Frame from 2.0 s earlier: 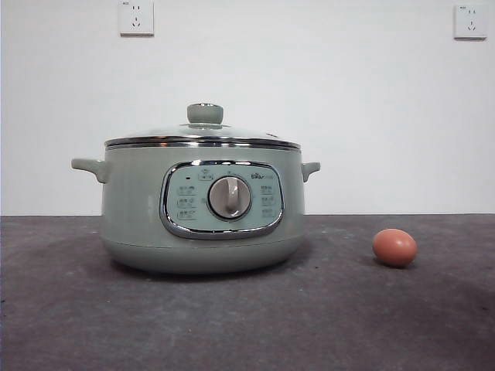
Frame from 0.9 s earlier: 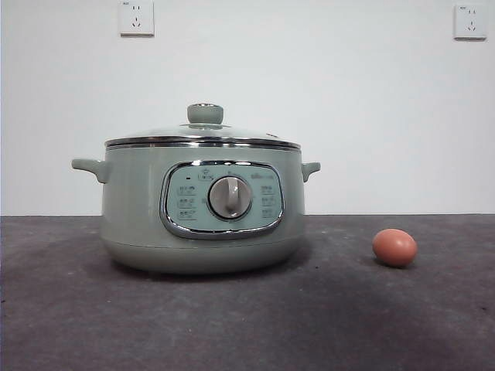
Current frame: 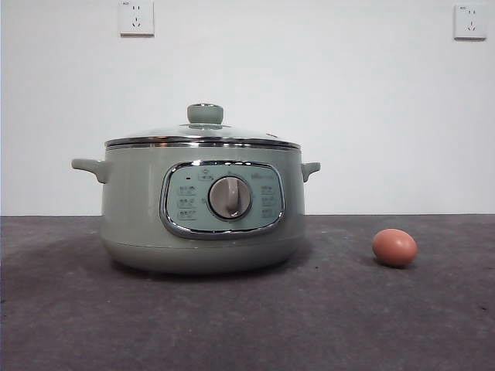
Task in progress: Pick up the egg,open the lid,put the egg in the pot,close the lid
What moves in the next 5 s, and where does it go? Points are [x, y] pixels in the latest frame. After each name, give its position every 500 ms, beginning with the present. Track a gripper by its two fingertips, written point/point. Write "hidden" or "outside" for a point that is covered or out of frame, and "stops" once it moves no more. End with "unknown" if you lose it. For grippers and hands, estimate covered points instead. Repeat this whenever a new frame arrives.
glass pot lid with knob: [203, 131] [203, 131] [203, 131] [203, 131] [203, 131] [203, 131] [203, 131] [180, 93] [130, 13] hidden hidden
left gripper: outside outside outside outside [171, 82]/[218, 65] [185, 121]/[227, 112] [191, 121]/[223, 119] [191, 121]/[223, 119] outside outside outside
right gripper: outside outside outside outside outside outside outside outside [418, 64]/[486, 101] [369, 182]/[433, 198] [361, 242]/[421, 249]

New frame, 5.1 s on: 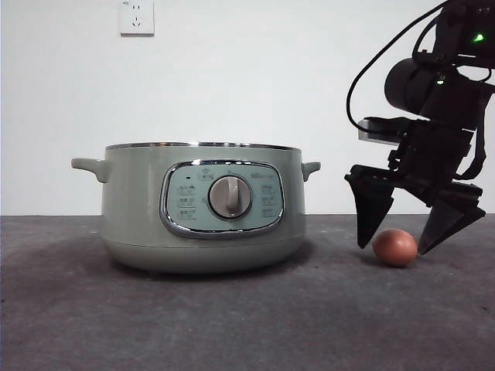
brown egg: [394, 247] [369, 192] [328, 97] [225, 100] hidden hidden hidden hidden hidden hidden hidden
glass pot lid with knob: hidden hidden hidden hidden hidden hidden hidden [152, 42] [177, 80] [198, 116] [203, 129]
left gripper: outside outside outside outside outside outside outside [129, 11]/[175, 5] [159, 56]/[198, 51] [185, 100]/[218, 96] [191, 118]/[223, 115]
right gripper: [361, 247]/[421, 254] [343, 195]/[385, 193] [306, 98]/[344, 99] [204, 99]/[240, 102] [183, 187]/[219, 189] [184, 191]/[228, 195] outside outside outside outside outside

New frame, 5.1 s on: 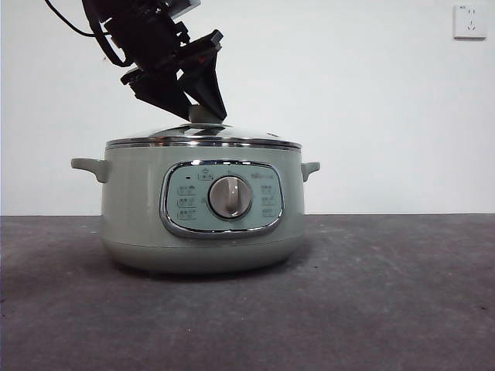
left gripper: [193, 121]/[224, 119] [188, 121]/[230, 116] [139, 36]/[180, 8] outside outside outside outside outside outside outside outside

